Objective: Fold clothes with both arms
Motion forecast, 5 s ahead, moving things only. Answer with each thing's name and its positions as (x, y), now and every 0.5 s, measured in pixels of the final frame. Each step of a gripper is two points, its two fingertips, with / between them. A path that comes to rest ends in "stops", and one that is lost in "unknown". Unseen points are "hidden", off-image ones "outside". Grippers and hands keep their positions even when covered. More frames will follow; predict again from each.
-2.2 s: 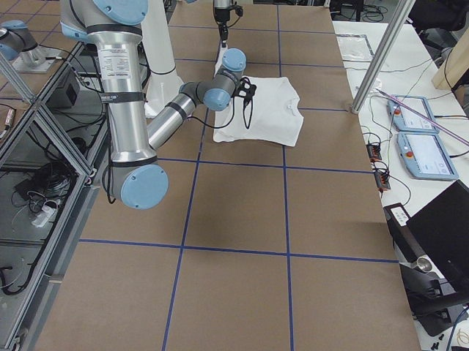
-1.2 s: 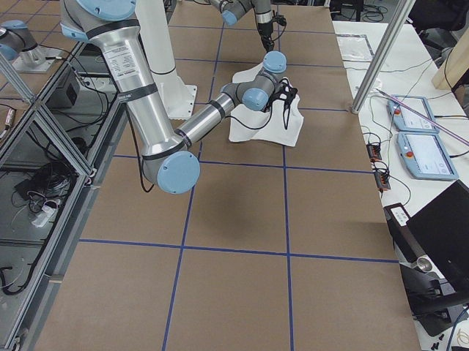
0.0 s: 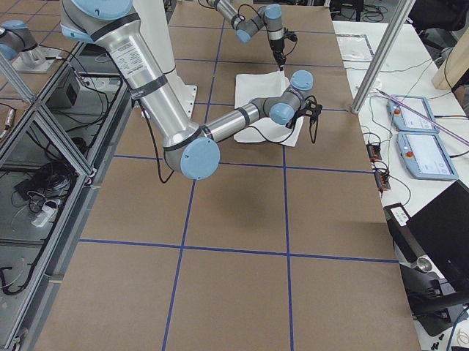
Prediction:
white T-shirt: (267, 109) (267, 109) (267, 109) (267, 109) (267, 109) (267, 109) (267, 109) (266, 109) (265, 110) (264, 111) (253, 116)
robot's left gripper: (281, 71)/(281, 71) (281, 71)/(281, 71) (280, 70)/(282, 71) (278, 65)/(284, 69) stops
robot's right gripper: (291, 126)/(291, 127) (292, 123)/(292, 123) (290, 121)/(289, 125) (292, 116)/(286, 131) (272, 122)/(266, 138) (252, 128)/(246, 142) (245, 129)/(239, 144) (242, 131)/(237, 145) (241, 133)/(237, 143) (237, 139)/(237, 140) (226, 143)/(226, 144)

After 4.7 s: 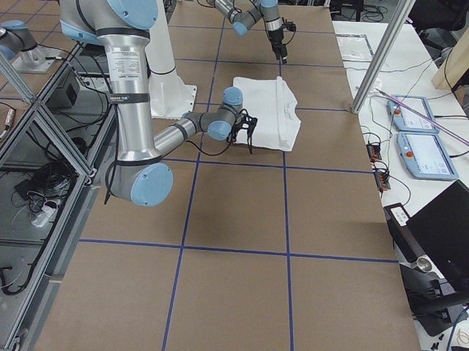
white T-shirt: (263, 112) (246, 119) (230, 126) (213, 133) stops
robot's left gripper: (278, 61)/(284, 65) (278, 61)/(284, 64) (279, 60)/(285, 63) (279, 60)/(285, 63) (274, 60)/(279, 63) (248, 71)/(253, 73) (222, 86)/(227, 89) (217, 90)/(221, 93) (219, 92)/(222, 94) stops
robot's right gripper: (234, 141)/(234, 141) (215, 143)/(215, 144) (179, 139)/(179, 140) (165, 135)/(165, 136) (195, 112)/(191, 126) (225, 95)/(220, 113) (237, 90)/(233, 109) stops

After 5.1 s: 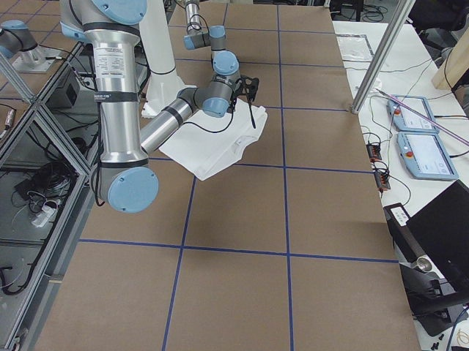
white T-shirt: (213, 133) (213, 133) (213, 133) (213, 133) (215, 132) (231, 121) (246, 112) (258, 110) (268, 108) (271, 107) (275, 105)
robot's left gripper: (220, 93)/(223, 95) (220, 92)/(224, 95) (220, 93)/(224, 96) (221, 94)/(224, 96) (224, 94)/(225, 94) (244, 85)/(244, 85) (271, 75)/(271, 75) (289, 80)/(290, 80) (305, 86)/(305, 86) (312, 83)/(312, 83) (313, 77)/(316, 80)

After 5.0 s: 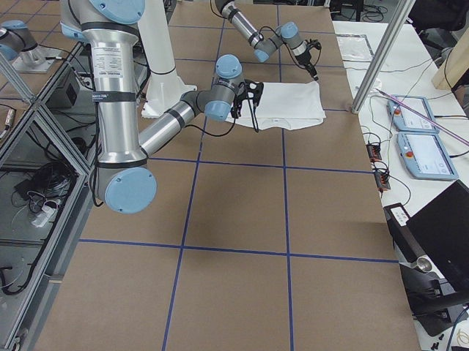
robot's left gripper: (313, 78)/(316, 81) (313, 64)/(316, 70) (293, 55)/(294, 59) (277, 44)/(277, 45) (274, 44)/(274, 45) (273, 47)/(272, 48) (272, 48)/(272, 49) (271, 50)/(271, 52) (269, 53)/(269, 55) (269, 55)/(269, 57) (255, 66)/(257, 68)
robot's right gripper: (245, 97)/(239, 115) (246, 101)/(242, 118) (246, 97)/(245, 110) (239, 103)/(240, 114) (234, 106)/(236, 115) (232, 111)/(235, 120) (231, 113)/(234, 122) (233, 115)/(236, 124) (234, 122)/(237, 131) (241, 121)/(244, 131) (243, 110)/(247, 121)

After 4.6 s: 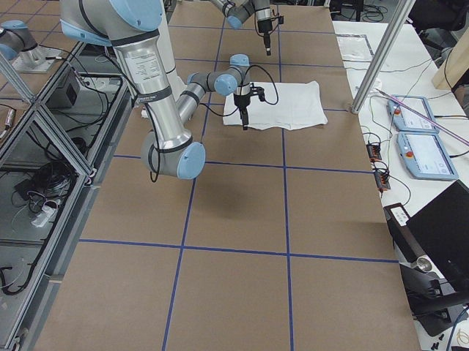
robot's left gripper: (268, 55)/(268, 57) (252, 69)/(255, 70) (238, 79)/(243, 82) (233, 82)/(239, 86) (232, 83)/(237, 87) (232, 82)/(237, 86) (231, 82)/(237, 87) (232, 83)/(237, 87) (234, 86)/(236, 88) stops
robot's right gripper: (242, 120)/(245, 130) (243, 109)/(246, 120) (239, 104)/(241, 116) stops

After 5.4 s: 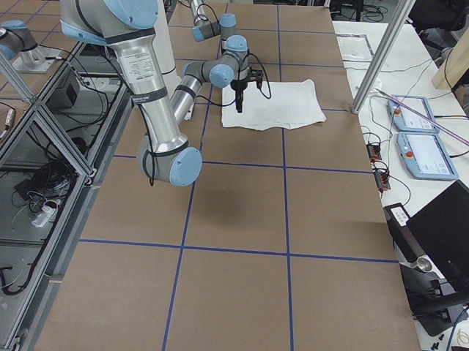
robot's right gripper: (241, 99)/(240, 113) (240, 96)/(239, 110) (236, 102)/(233, 115) (236, 108)/(230, 119) (236, 111)/(228, 122) (236, 116)/(226, 126) (233, 117)/(224, 127) (231, 117)/(221, 127) stops

